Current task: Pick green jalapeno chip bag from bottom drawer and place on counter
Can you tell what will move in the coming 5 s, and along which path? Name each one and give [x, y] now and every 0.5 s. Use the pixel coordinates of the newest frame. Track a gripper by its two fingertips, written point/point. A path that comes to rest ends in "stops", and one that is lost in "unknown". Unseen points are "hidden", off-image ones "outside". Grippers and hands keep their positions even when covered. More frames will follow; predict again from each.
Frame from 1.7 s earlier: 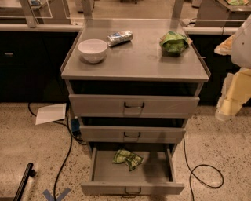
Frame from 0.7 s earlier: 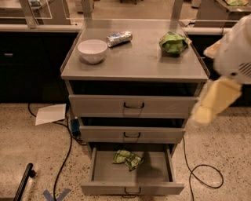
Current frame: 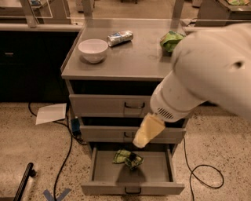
robot gripper: [137, 144]/[155, 99] [135, 149]/[153, 108] [132, 153]/[152, 117] [129, 157]/[150, 125] [126, 160]/[147, 131] [123, 163]/[144, 137] [121, 168]/[146, 144] [119, 173]/[147, 150] [118, 174]/[147, 152] [118, 176]/[147, 154] [118, 179]/[144, 159]

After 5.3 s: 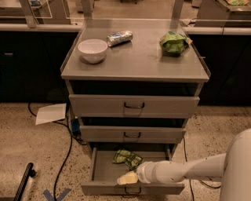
robot gripper: [118, 181]/[143, 163] [119, 182]/[144, 165] [119, 180]/[143, 166] [120, 176]/[141, 164] [119, 175]/[140, 162] [119, 174]/[139, 159] [122, 170]/[139, 154] [120, 172]/[137, 154] [118, 170]/[136, 150] [120, 167]/[138, 147] [121, 168]/[140, 148]

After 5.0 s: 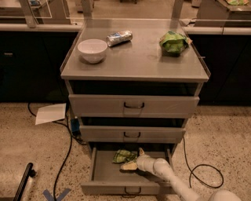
green jalapeno chip bag: [128, 159] [128, 159] [128, 159] [126, 159] [126, 159] [128, 158] [134, 157] [139, 154] [141, 153] stops
robot gripper: [121, 168]/[140, 148] [120, 168]/[139, 151] [120, 167]/[137, 153] [123, 163]/[132, 155] [125, 161]/[129, 157] [128, 160]/[131, 157] [135, 161]/[138, 157] [140, 159]/[143, 156] [142, 159]/[145, 155] [143, 159]/[146, 155] [144, 159]/[148, 154]

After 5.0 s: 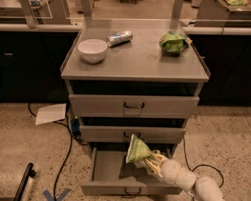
green jalapeno chip bag: [142, 152] [141, 150] [140, 147] [132, 134] [124, 121] [117, 115] [116, 116] [118, 105] [123, 88] [128, 70] [127, 53]
robot gripper: [144, 159]/[148, 154] [144, 156]/[148, 150] [143, 153]/[147, 147] [136, 140]/[140, 132] [130, 127]/[133, 117] [125, 121]/[128, 110] [123, 122]/[127, 111] [125, 111]/[128, 101] [131, 94]/[134, 83] [135, 76]/[138, 65] [135, 59]/[138, 48]

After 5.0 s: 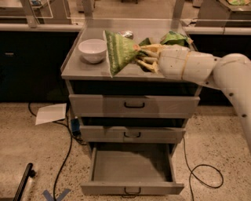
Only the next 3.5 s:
green jalapeno chip bag: [127, 53] [119, 45] [117, 43] [117, 45] [118, 48] [119, 49] [118, 49] [115, 59]
robot gripper: [135, 59]/[138, 48] [127, 50]/[131, 39] [124, 48]/[128, 37] [123, 49]/[127, 40] [123, 52]/[128, 42] [124, 53]/[129, 44] [124, 54]/[128, 44] [121, 69]/[137, 32]

